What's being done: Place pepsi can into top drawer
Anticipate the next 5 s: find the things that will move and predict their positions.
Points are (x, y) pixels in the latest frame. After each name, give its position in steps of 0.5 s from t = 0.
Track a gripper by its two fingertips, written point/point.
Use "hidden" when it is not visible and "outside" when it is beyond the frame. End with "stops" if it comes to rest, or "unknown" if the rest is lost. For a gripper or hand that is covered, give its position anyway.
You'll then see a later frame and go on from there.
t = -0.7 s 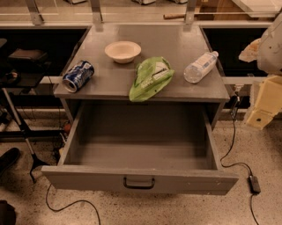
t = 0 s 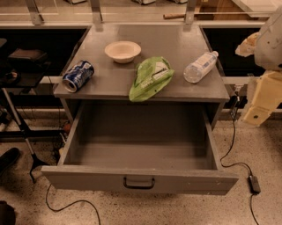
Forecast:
robot gripper with yellow fingers: (248, 124)/(237, 52) (196, 105)/(187, 33) (143, 96)/(143, 27) (106, 93)/(115, 28) (99, 90)/(112, 30) (93, 87)/(110, 33) (79, 86)/(101, 39) (66, 86)/(92, 46) (62, 87)/(89, 50) (58, 88)/(89, 55) (57, 89)/(89, 58)

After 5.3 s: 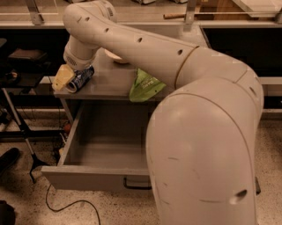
blue pepsi can: (78, 76) (80, 76) (81, 76) (82, 79) (82, 91) (86, 107) (99, 128) (110, 137) (120, 139) (128, 140) (134, 141)
robot gripper with yellow fingers: (56, 89)/(89, 60) (60, 89)/(89, 64) (66, 87)/(89, 65) (68, 92)/(90, 67) (70, 108)/(89, 77) (76, 125)/(93, 91) (90, 147)/(106, 114) (99, 152)/(119, 125) (107, 152)/(131, 130) (114, 150)/(142, 132) (119, 149)/(149, 133)

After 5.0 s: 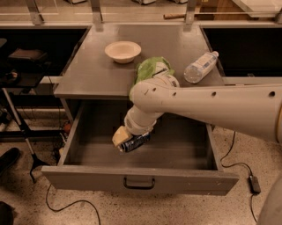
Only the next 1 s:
blue pepsi can: (134, 141) (138, 144) (140, 145)
robot gripper with yellow fingers: (119, 149)/(149, 133) (123, 151)/(153, 136) (125, 152)/(155, 138)

